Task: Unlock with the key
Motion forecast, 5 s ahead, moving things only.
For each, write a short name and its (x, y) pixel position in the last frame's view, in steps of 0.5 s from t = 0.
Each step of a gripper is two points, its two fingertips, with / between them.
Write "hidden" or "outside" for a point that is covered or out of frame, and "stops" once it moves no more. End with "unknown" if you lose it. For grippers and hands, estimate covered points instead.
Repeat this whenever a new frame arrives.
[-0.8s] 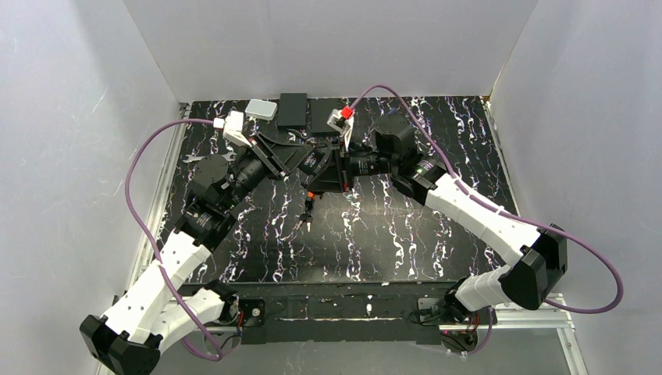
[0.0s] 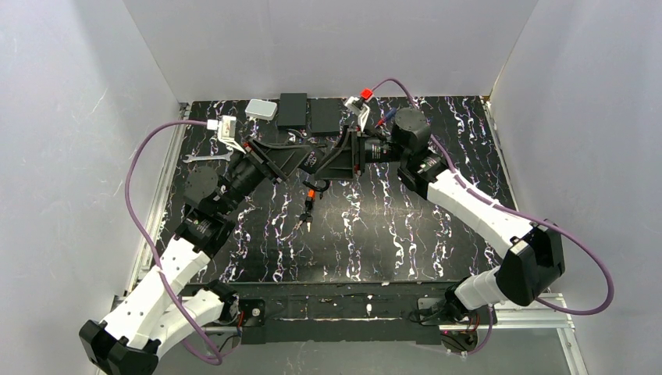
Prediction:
black padlock: (313, 169) (308, 169) (309, 172) (318, 180) (326, 189) (335, 197) (341, 193) (346, 190) (351, 185) stops
robot's left gripper: (306, 144)/(309, 145) (302, 142)/(304, 143) (302, 143)/(305, 143) (295, 146)/(304, 148) (251, 182)/(275, 181) (242, 227)/(274, 224) (233, 235)/(266, 231) (230, 234)/(263, 230) (235, 230)/(268, 225) (240, 225)/(274, 223) (230, 204)/(264, 204)
robot's right gripper: (315, 173)/(315, 167) (309, 168)/(307, 161) (304, 164)/(302, 159) (298, 163)/(298, 162) (307, 178)/(311, 178) (333, 192)/(339, 194) (341, 196)/(347, 198) (341, 186)/(346, 189) (344, 170)/(362, 178) (369, 158)/(392, 162) (390, 138)/(413, 144)

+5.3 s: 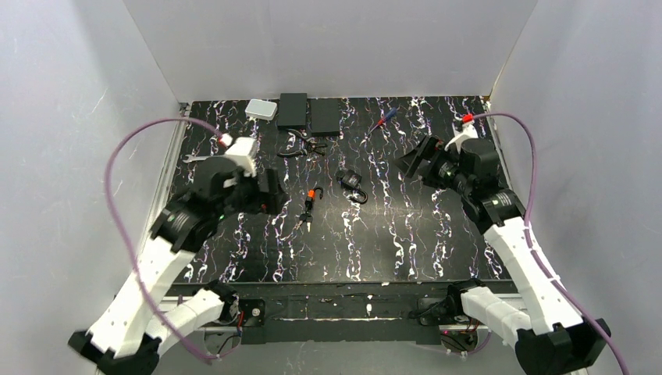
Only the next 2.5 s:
orange padlock with keys: (309, 205) (309, 205) (309, 205) hidden (283, 198) (283, 198)
robot's left gripper: (257, 192)/(287, 196) (308, 191)/(330, 191) (316, 194)/(337, 193) (295, 200)/(315, 197) (291, 186)/(316, 180) (249, 201)/(278, 196)
robot's right gripper: (394, 160)/(417, 168) (398, 167)/(419, 175) (397, 174)/(419, 182) (397, 174)/(419, 181) (398, 164)/(422, 172) (396, 160)/(420, 169)

